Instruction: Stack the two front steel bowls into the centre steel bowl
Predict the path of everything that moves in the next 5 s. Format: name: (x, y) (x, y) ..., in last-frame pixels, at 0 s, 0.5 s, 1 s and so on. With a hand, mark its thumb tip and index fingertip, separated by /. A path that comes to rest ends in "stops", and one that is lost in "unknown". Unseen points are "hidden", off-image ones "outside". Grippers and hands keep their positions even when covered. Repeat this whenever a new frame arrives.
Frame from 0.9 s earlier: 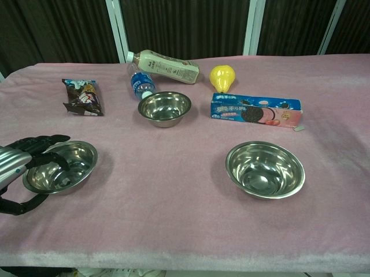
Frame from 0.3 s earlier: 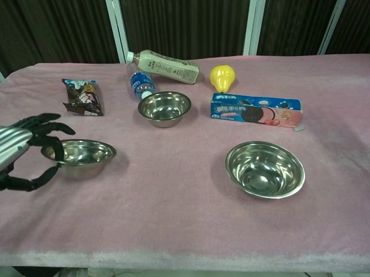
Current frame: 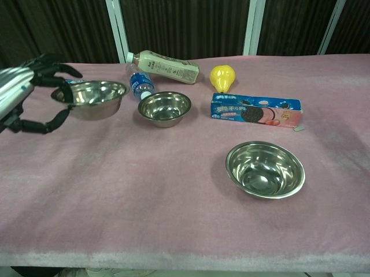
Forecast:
steel bowl: (90, 99) (147, 72) (162, 106) (163, 107) stops
steel bowl: (265, 170) (265, 170) (265, 170) (265, 170) (265, 170) (265, 168) (258, 145) (221, 88) (171, 95) (163, 108) (163, 108)
clear water bottle with blue label: (140, 81) (132, 84) (133, 80) stops
left robot hand: (69, 109)/(69, 102) (132, 76)/(132, 68) (151, 116)/(153, 110) (68, 114)/(76, 79) outside outside outside outside outside outside outside
right robot hand: outside outside outside outside (354, 157)/(321, 107) (286, 200)/(264, 171) (263, 159)/(257, 150) (218, 88)/(213, 77) (170, 102)/(159, 86) (211, 135)/(186, 89) (357, 123)/(349, 43)

